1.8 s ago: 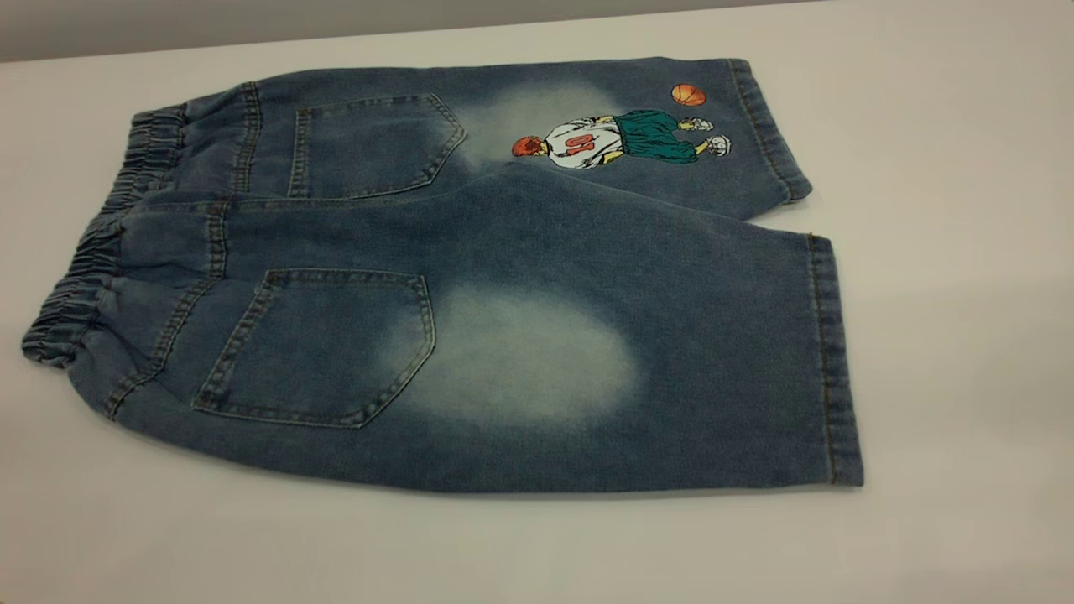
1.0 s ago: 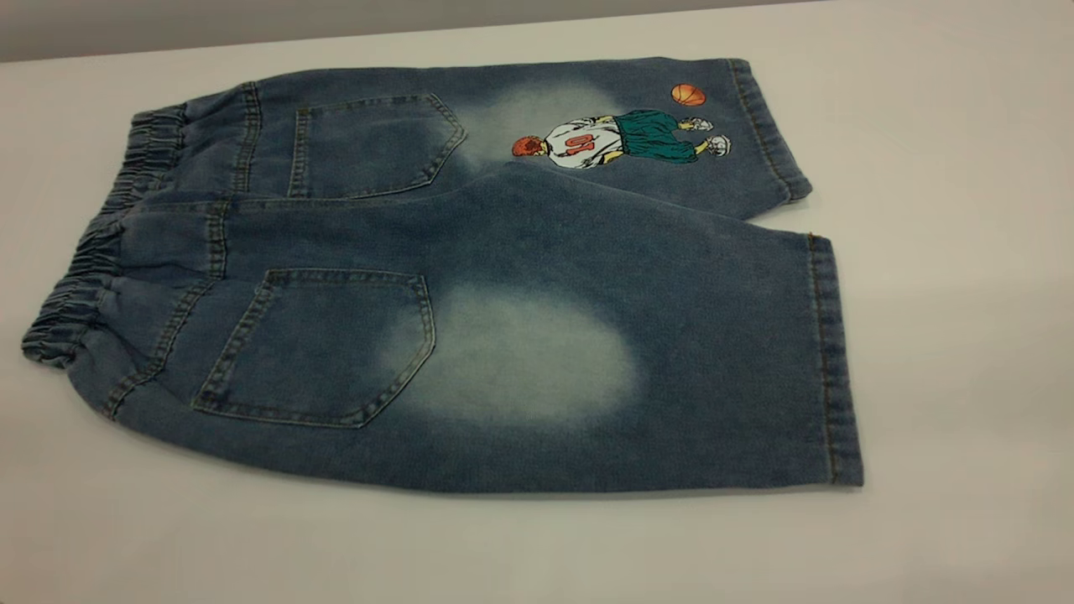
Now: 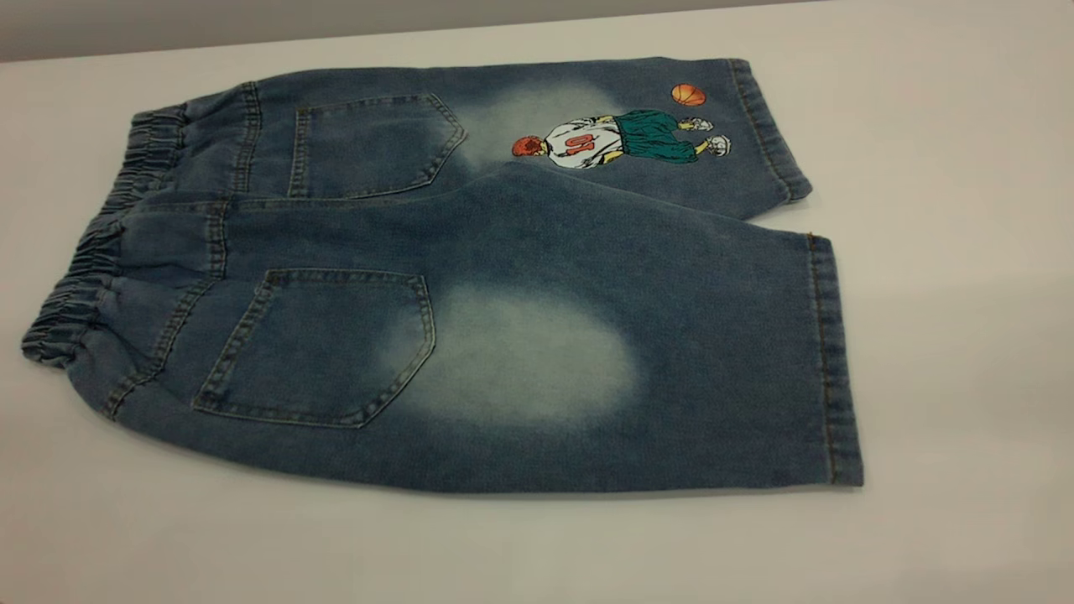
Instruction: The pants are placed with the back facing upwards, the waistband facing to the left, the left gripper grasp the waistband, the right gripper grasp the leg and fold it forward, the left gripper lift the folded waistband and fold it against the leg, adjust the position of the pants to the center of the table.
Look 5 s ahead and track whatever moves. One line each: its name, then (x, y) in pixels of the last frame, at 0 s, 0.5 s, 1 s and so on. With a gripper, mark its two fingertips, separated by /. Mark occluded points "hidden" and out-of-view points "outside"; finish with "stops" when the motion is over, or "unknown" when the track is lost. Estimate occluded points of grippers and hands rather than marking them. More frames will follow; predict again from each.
robot's right gripper: outside outside outside (1021, 58)/(1063, 112) (952, 305)/(1012, 329) (887, 442)/(951, 446) (851, 468)/(912, 468) (842, 500)/(903, 501) (821, 481)/(880, 483) (785, 493)/(844, 488) (812, 511)/(847, 506)

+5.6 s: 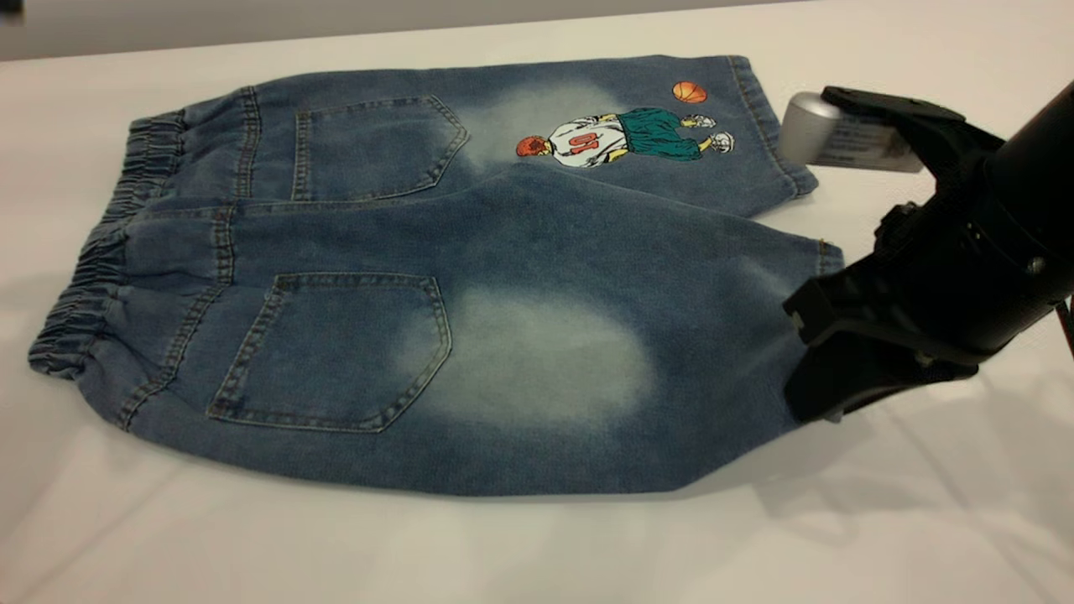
blue denim shorts: (463, 282) (463, 282) (463, 282) (463, 282) (463, 282) (463, 282) (463, 282) (447, 275) (431, 267) (417, 253) (432, 192)
robot's left gripper: outside/(5, 38) outside/(46, 249) outside/(38, 375) outside/(33, 380) outside/(54, 392) (3, 387)/(74, 375) (17, 393)/(89, 382) (38, 413)/(94, 403) (34, 426)/(57, 422) (12, 308)/(36, 304) (50, 182)/(72, 176)
robot's right gripper: (813, 436)/(816, 436) (812, 441)/(815, 440) (812, 443)/(815, 442) (808, 448)/(811, 448) (808, 448)/(811, 448) (808, 448)/(811, 448) (808, 448)/(811, 448) (807, 448)/(811, 447) (802, 420)/(805, 420) (791, 295)/(794, 294) (760, 143)/(764, 142)

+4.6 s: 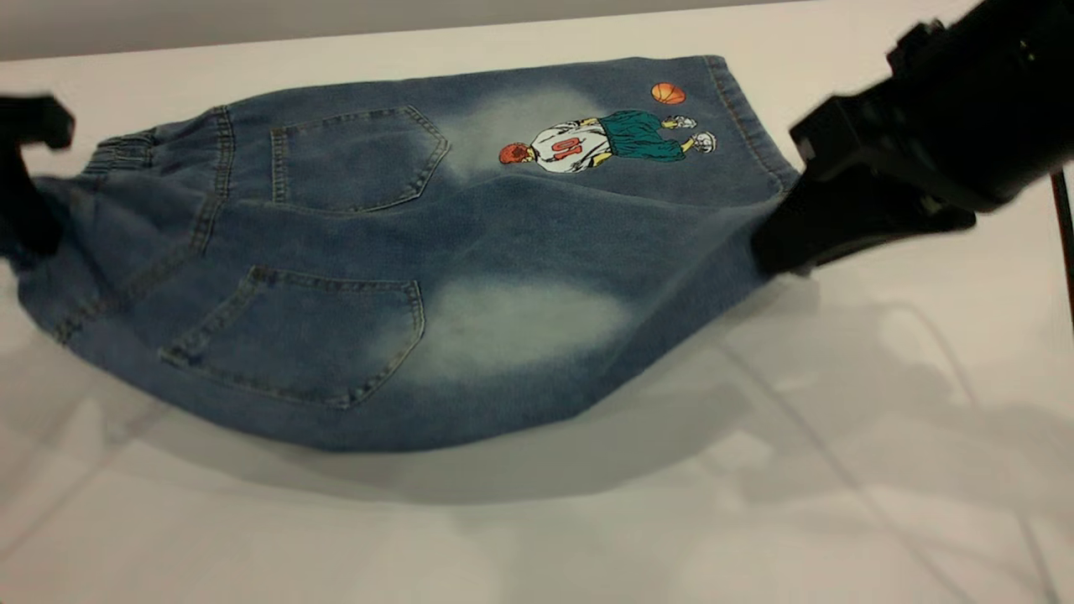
blue denim shorts: (416, 248) (434, 184) (459, 135) (457, 114) (464, 109) (458, 132) (426, 148) stops
robot's left gripper: (16, 287)/(40, 283) (50, 166)/(72, 160) (78, 112)/(99, 106) (105, 59)/(124, 54) (133, 54)/(151, 49) (145, 63)/(162, 59) (136, 69)/(165, 64) (124, 28)/(180, 14) (15, 66)/(80, 64) (22, 128)/(81, 123) (74, 163)/(127, 156)
robot's right gripper: (786, 282)/(790, 282) (765, 129)/(768, 128) (864, 52)/(868, 52) (774, 62)/(777, 62) (807, 28)/(810, 27) (831, 60)/(834, 59) (813, 67)/(842, 61) outside (733, 19)/(779, 13) (722, 25)/(768, 22) (720, 28)/(765, 25)

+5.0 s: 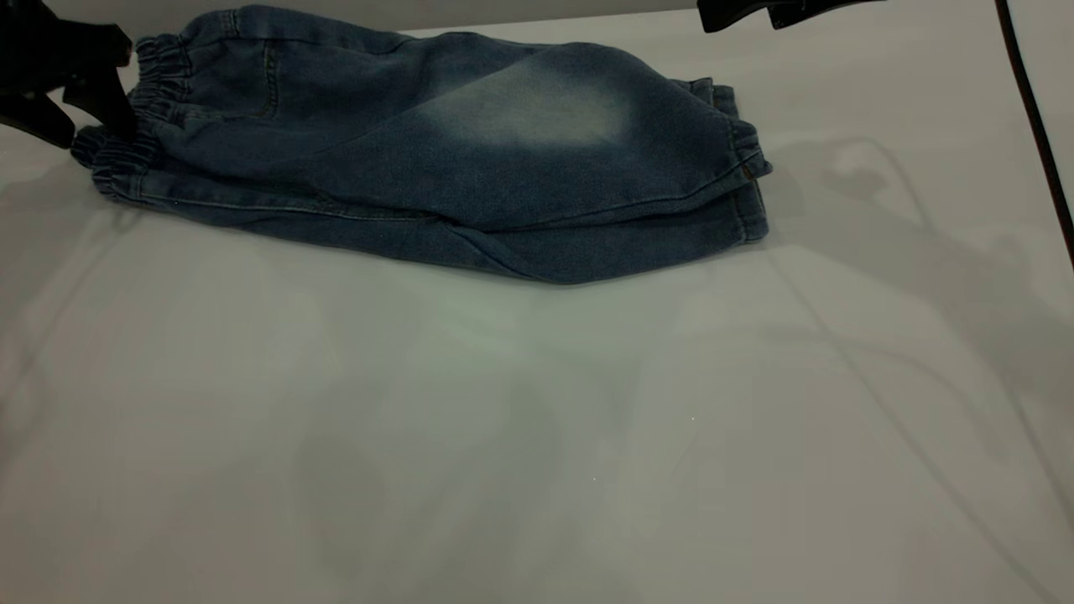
blue denim shorts: (426, 149) (429, 149) (431, 149) (433, 149) (439, 150) (450, 146) (464, 138) (493, 141) (513, 142) (532, 142) (553, 143)
robot's left gripper: (73, 161)/(126, 154) (89, 185)/(140, 178) (112, 177)/(137, 172) (127, 174)/(137, 172) (131, 176)/(140, 174) (107, 100)/(116, 98) outside outside outside outside outside
robot's right gripper: (720, 28)/(765, 25) outside (562, 6)/(604, 3) (494, 61)/(534, 52) (511, 69)/(550, 48) (531, 150)/(567, 125) (543, 194)/(578, 170) (548, 163)/(585, 140) (652, 79)/(690, 56) (665, 148)/(704, 130) (667, 137)/(705, 119)

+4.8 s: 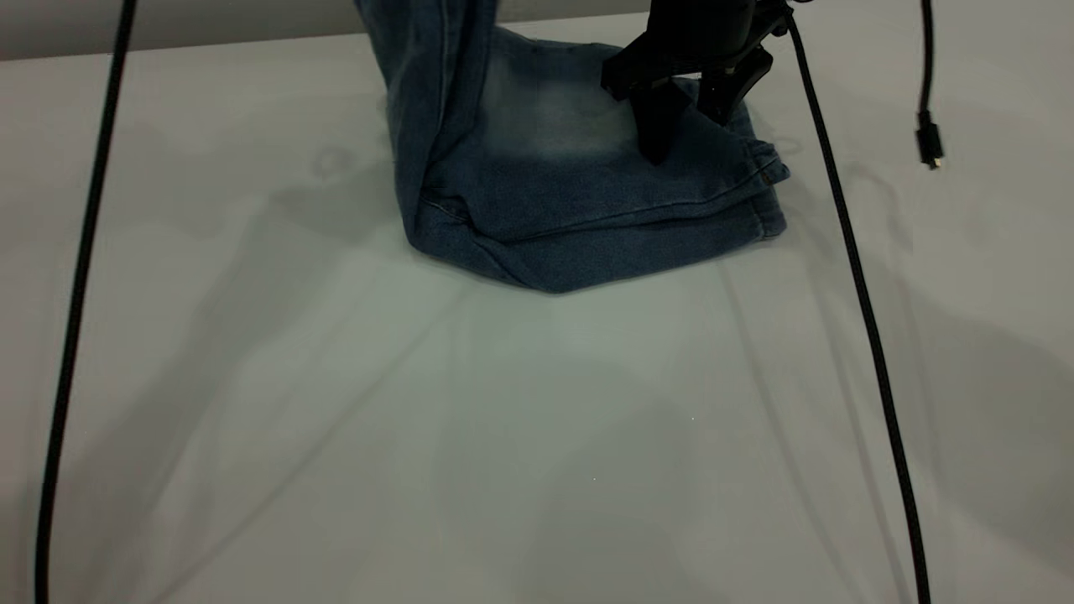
blue denim shorts: (550, 143) (558, 143) (569, 146) (580, 148) (587, 154) (591, 158) (591, 158) (591, 162) (564, 194) (546, 215) (544, 218)
robot's left gripper: outside outside outside outside outside outside (544, 64)/(603, 79) (564, 154)/(620, 168) (508, 234)/(563, 252) (492, 233)/(550, 249) outside
robot's right gripper: (664, 157)/(701, 139) (710, 65)/(749, 48) outside outside outside outside outside outside outside outside outside

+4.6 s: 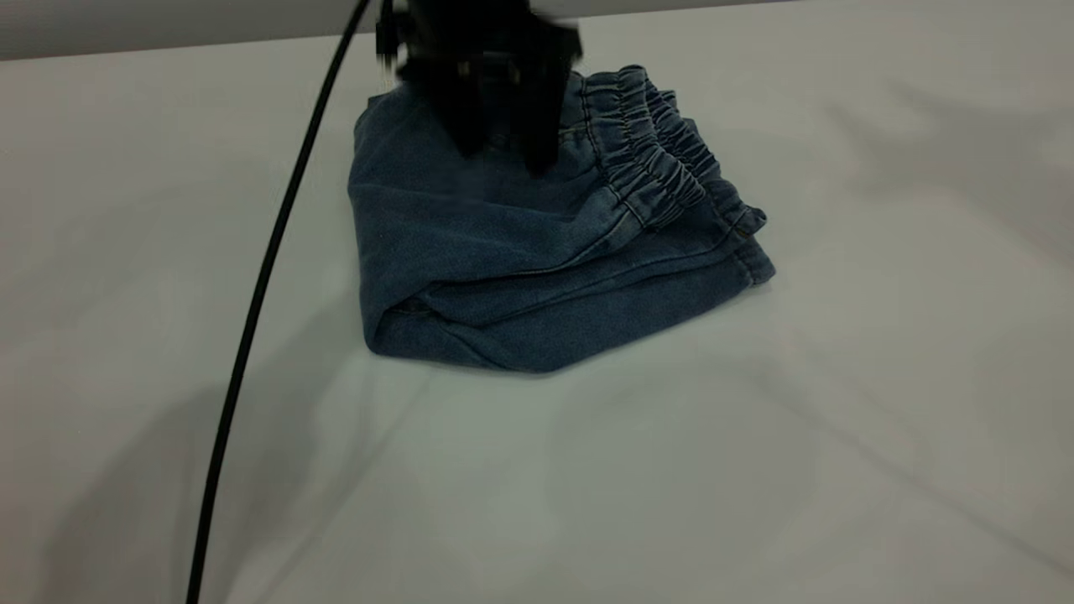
robot's left gripper: (499, 192)/(557, 207) outside outside outside outside outside outside outside outside outside outside

